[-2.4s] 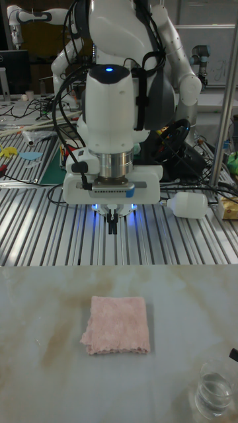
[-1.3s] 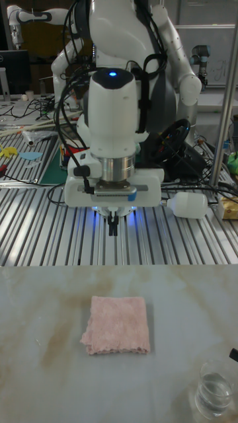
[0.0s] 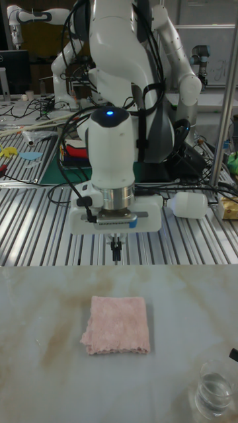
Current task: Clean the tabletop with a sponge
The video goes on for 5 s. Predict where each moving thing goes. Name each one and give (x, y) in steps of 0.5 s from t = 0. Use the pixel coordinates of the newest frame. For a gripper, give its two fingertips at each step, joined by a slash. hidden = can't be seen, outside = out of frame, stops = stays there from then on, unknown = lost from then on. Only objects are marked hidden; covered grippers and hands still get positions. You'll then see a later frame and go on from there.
robot gripper: (115, 260)/(119, 260) (115, 261)/(119, 261) (115, 262)/(120, 262) (115, 263)/(120, 263) (115, 264)/(120, 264) (115, 283)/(119, 283) (115, 302)/(119, 302) (116, 307)/(120, 307) (117, 314)/(121, 314) (118, 321)/(122, 321) (117, 322)/(122, 322)

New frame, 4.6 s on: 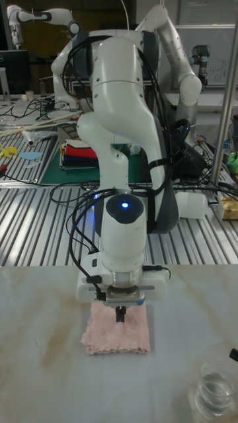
robot gripper: (118, 321)/(122, 321) (117, 322)/(121, 322) (117, 322)/(121, 322) (117, 322)/(121, 322) (117, 322)/(122, 322) (111, 322)/(127, 322) (105, 323)/(133, 322) (101, 323)/(137, 322) (101, 323)/(138, 322) (103, 323)/(136, 323) (105, 324)/(133, 323)

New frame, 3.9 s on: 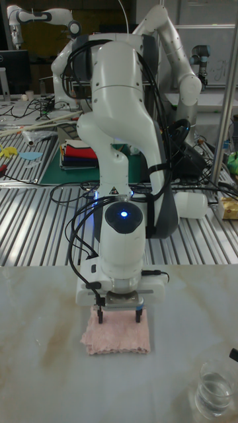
pink cloth: (118, 325) (117, 326) (117, 326) (117, 327) (116, 328) (116, 328) (116, 329) (115, 330) (115, 330) (105, 327) (94, 324)
robot gripper: (100, 323)/(138, 322) (102, 323)/(136, 322) (104, 323)/(134, 323) (106, 324)/(132, 323) (108, 324)/(130, 324) (110, 325)/(128, 325) (112, 325)/(126, 325) (113, 326)/(124, 326) (115, 326)/(122, 326) (105, 323)/(112, 323) (95, 319)/(102, 319)

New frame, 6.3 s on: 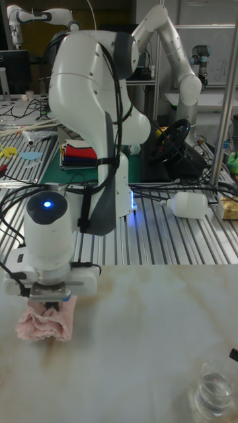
pink cloth: (48, 319) (46, 324) (51, 329) (63, 332) (66, 333) (66, 333) (65, 334) (56, 331) (44, 327) (43, 323) (45, 319)
robot gripper: (49, 312)/(57, 312) (49, 319)/(56, 319) (54, 324)/(61, 325) (66, 327)/(73, 328) (68, 328)/(75, 328) (68, 329)/(75, 329) (67, 329)/(74, 329) (58, 326)/(65, 326) (46, 322)/(53, 322) (45, 319)/(52, 319) (46, 314)/(54, 314)

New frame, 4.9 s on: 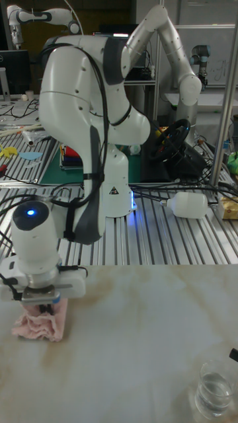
pink cloth: (42, 320) (57, 316) (60, 318) (59, 321) (59, 324) (53, 326) (52, 327) (64, 326) (85, 324) (95, 320) (89, 313)
robot gripper: (44, 315)/(51, 315) (58, 309)/(65, 309) (61, 311)/(68, 311) (60, 315)/(68, 315) (60, 319)/(67, 319) (54, 321)/(61, 321) (53, 322)/(60, 322) (66, 320)/(73, 321) (86, 317)/(93, 317) (96, 312)/(103, 313) (90, 306)/(97, 306)

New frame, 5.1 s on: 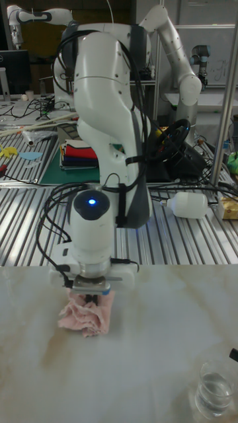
pink cloth: (88, 312) (74, 313) (57, 314) (43, 315) (37, 318) (46, 318) (59, 315) (78, 307) (68, 305) (57, 303) (49, 302)
robot gripper: (89, 305)/(96, 305) (75, 306)/(82, 306) (58, 307)/(65, 307) (43, 308)/(50, 309) (36, 311)/(44, 311) (46, 310)/(54, 311) (59, 306)/(67, 307) (78, 297)/(86, 297) (69, 295)/(77, 296) (58, 293)/(65, 294) (51, 291)/(59, 293)

